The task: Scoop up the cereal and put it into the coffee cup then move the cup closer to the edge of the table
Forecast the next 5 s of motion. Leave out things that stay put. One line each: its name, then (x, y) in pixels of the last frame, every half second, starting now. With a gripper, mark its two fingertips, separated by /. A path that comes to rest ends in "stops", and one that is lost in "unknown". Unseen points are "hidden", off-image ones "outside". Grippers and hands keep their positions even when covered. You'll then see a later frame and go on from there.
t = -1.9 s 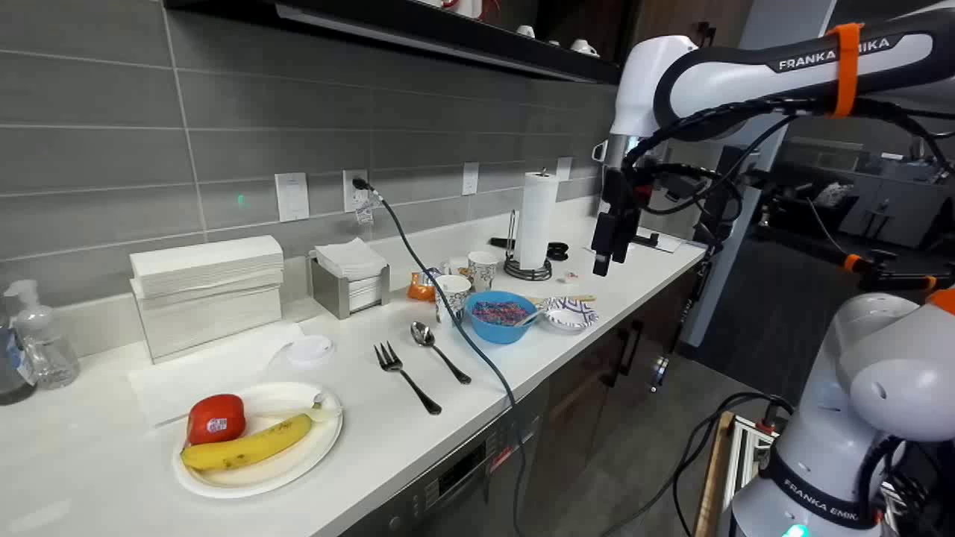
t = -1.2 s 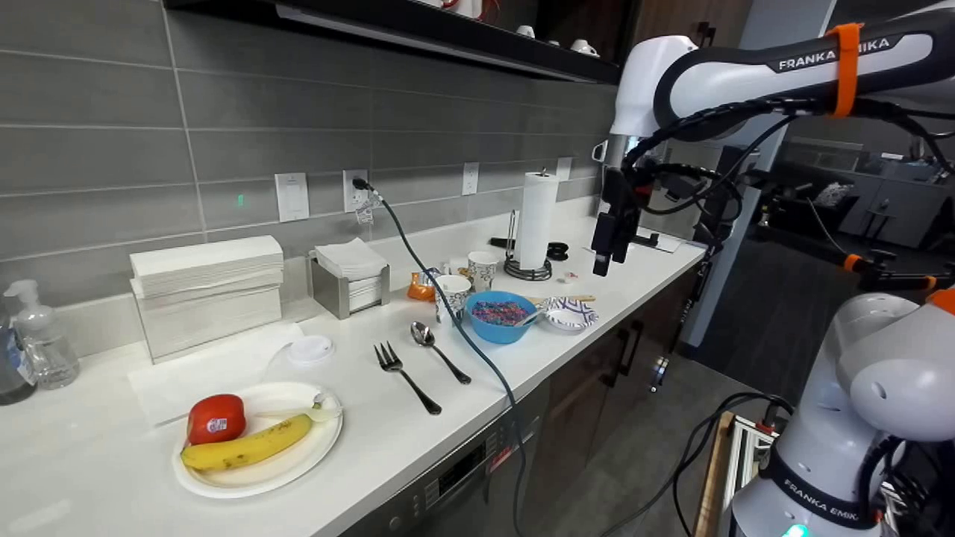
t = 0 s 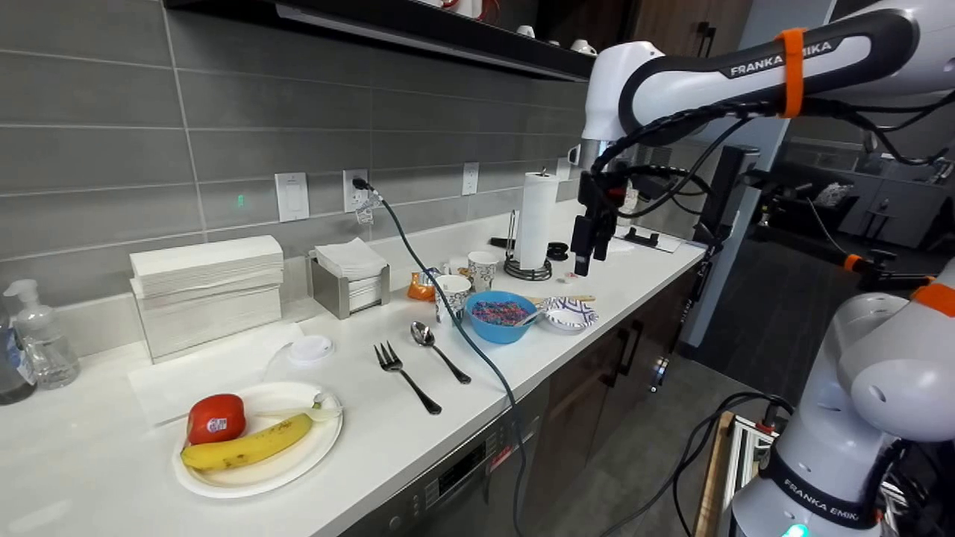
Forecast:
gripper: (599, 260)/(583, 274) (568, 262)/(552, 280) (553, 274)/(542, 293) (547, 288)/(542, 307) (546, 295)/(542, 313) (544, 304)/(542, 320) (544, 310)/(543, 316) (543, 308)/(542, 310) (543, 302)/(543, 305) (536, 316)/(535, 318) (541, 307)/(539, 308)

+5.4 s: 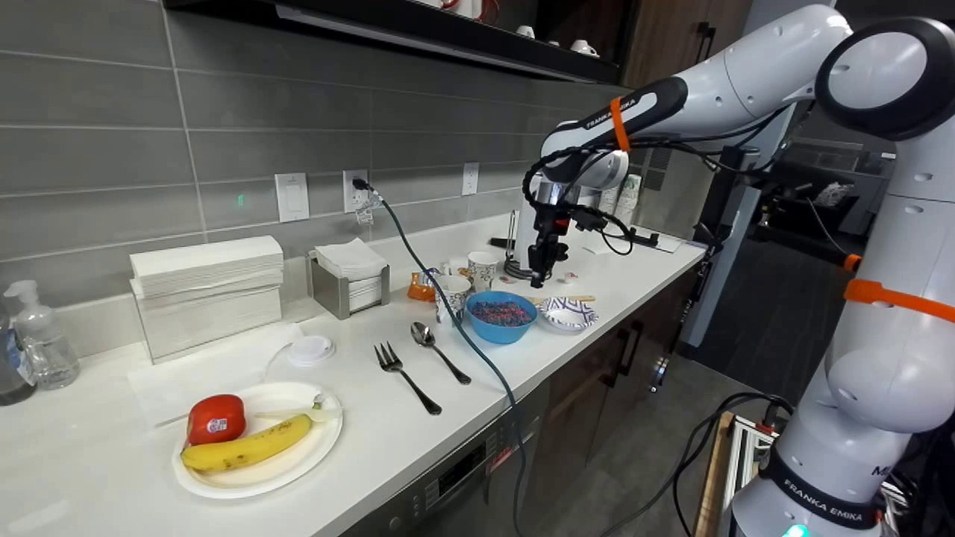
white plastic spoon: (519, 288) (526, 252) (523, 242) (519, 239) (517, 240) (510, 247) (503, 255) (498, 260) (496, 260) stops
gripper: (539, 287)/(537, 288) (546, 251)/(543, 251) (549, 233)/(545, 233) (541, 236)/(538, 236) (538, 238)/(534, 238) (525, 245)/(522, 246) (522, 254)/(519, 254) (521, 255)/(518, 256) (516, 255)/(513, 255) stops

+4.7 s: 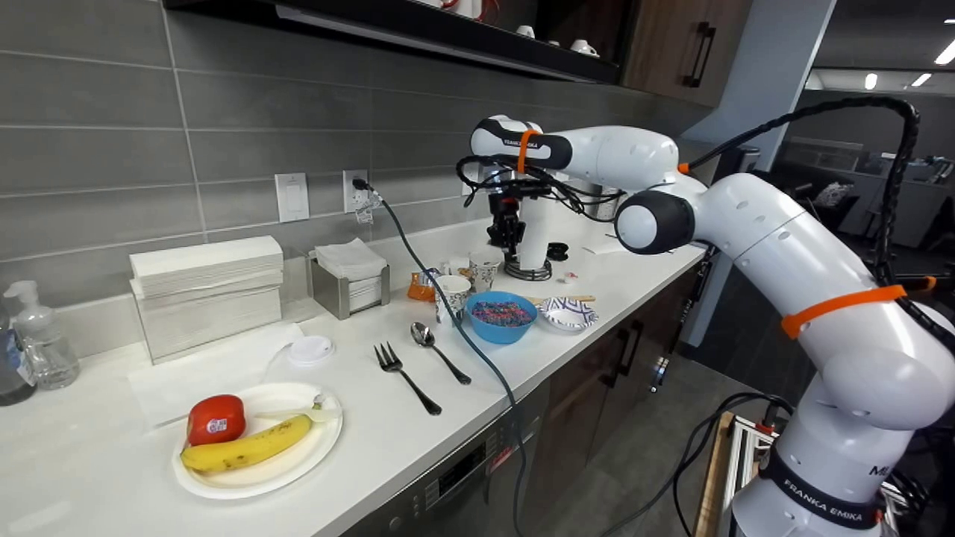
patterned paper coffee cup: (482, 272) (482, 272) (482, 272) (482, 272) (482, 272) (482, 271) (481, 271) (481, 270) (480, 270) (487, 256) (491, 247)
gripper: (515, 260)/(512, 261) (514, 261)/(511, 262) (516, 260)/(507, 262) (517, 251)/(497, 256) (504, 234)/(478, 233) (504, 243)/(479, 242) (504, 252)/(482, 250) (497, 258)/(489, 258) (495, 259)/(494, 259) (503, 244)/(502, 244) (507, 233)/(506, 233)

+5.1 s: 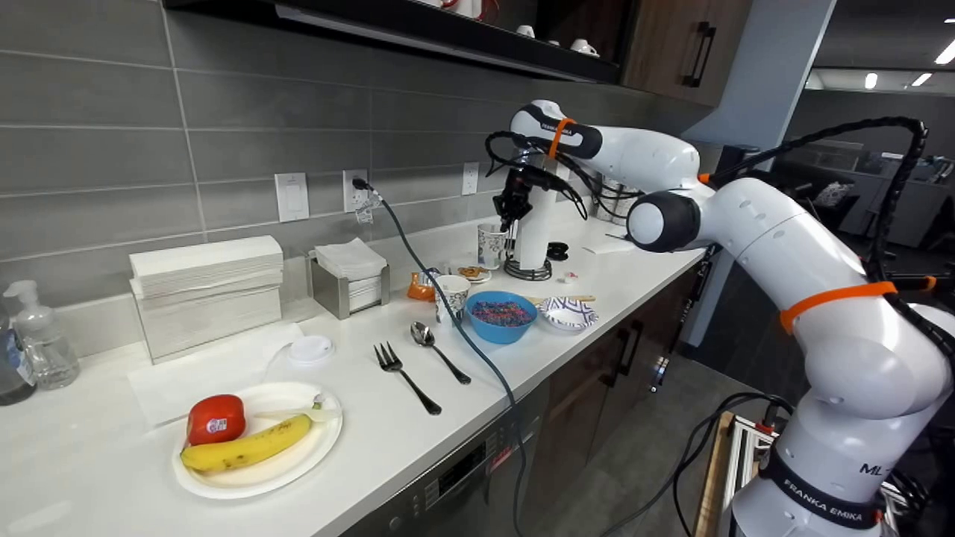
patterned paper coffee cup: (492, 245) (496, 247) (507, 254) (509, 256) (512, 262) (516, 269) (520, 275) (523, 281) (523, 286) stops
gripper: (506, 233)/(506, 233) (510, 234)/(509, 234) (522, 240)/(521, 240) (523, 240)/(522, 240) (523, 241)/(522, 240) (528, 250)/(527, 250) (532, 262)/(532, 262) (536, 267)/(535, 267) stops

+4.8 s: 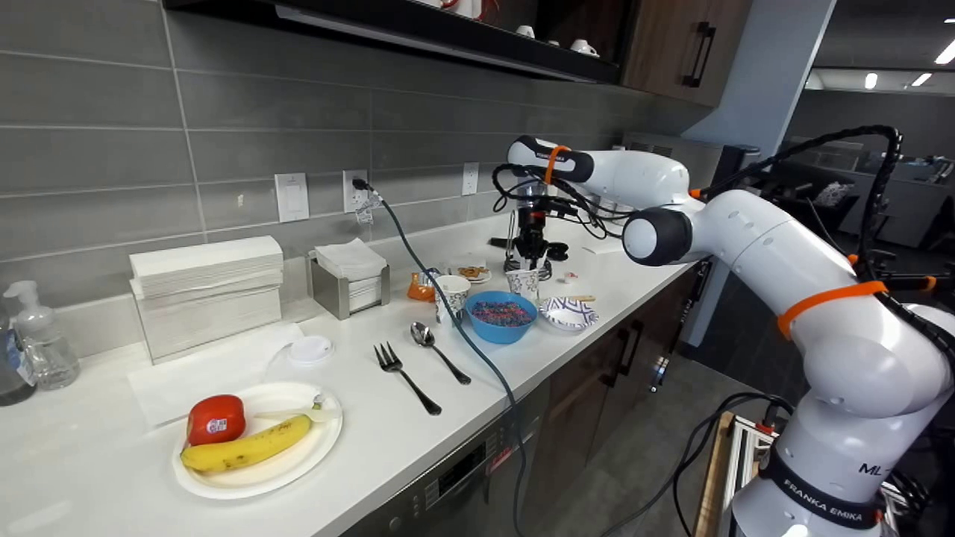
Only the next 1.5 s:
gripper: (534, 274)/(533, 274) (538, 273)/(529, 273) (540, 272)/(528, 271) (549, 256)/(533, 254)

